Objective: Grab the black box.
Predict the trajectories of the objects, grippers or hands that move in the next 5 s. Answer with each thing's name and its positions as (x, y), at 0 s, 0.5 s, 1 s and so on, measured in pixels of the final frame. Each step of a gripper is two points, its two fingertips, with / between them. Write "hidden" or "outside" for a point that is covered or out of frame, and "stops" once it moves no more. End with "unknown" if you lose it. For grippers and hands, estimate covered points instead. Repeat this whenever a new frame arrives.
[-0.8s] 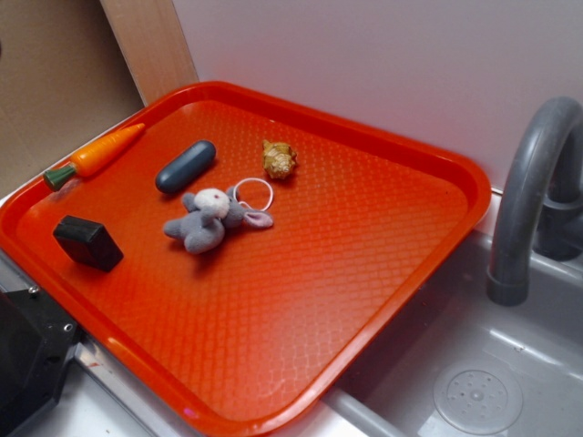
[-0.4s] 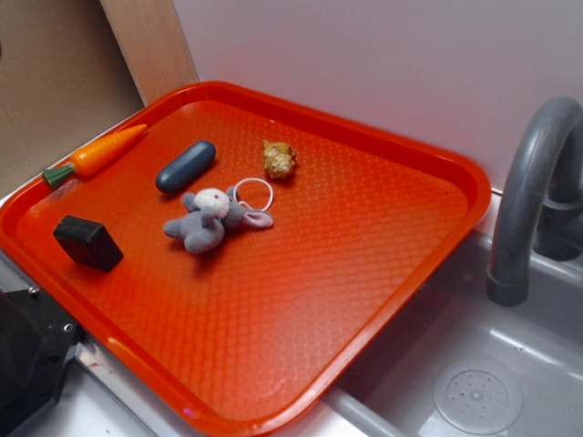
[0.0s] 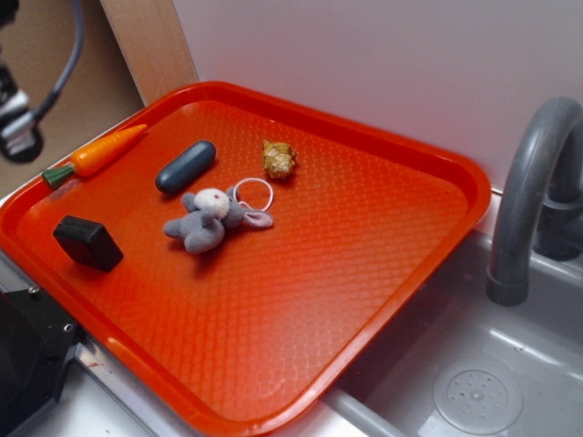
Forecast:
black box: (88, 243) (88, 243) (88, 243) (88, 243) (77, 255) (71, 260) (71, 260) (71, 260) (71, 260) (71, 260) (81, 253)
robot's right gripper: (7, 108)/(40, 135) (28, 131)/(25, 178) (104, 160)/(80, 216) (126, 182)/(96, 228) (82, 150)/(48, 202) (74, 142)/(40, 193) (106, 188)/(70, 228) (108, 201)/(65, 240) (91, 207)/(42, 246) (108, 232)/(63, 270) (119, 229)/(85, 265)

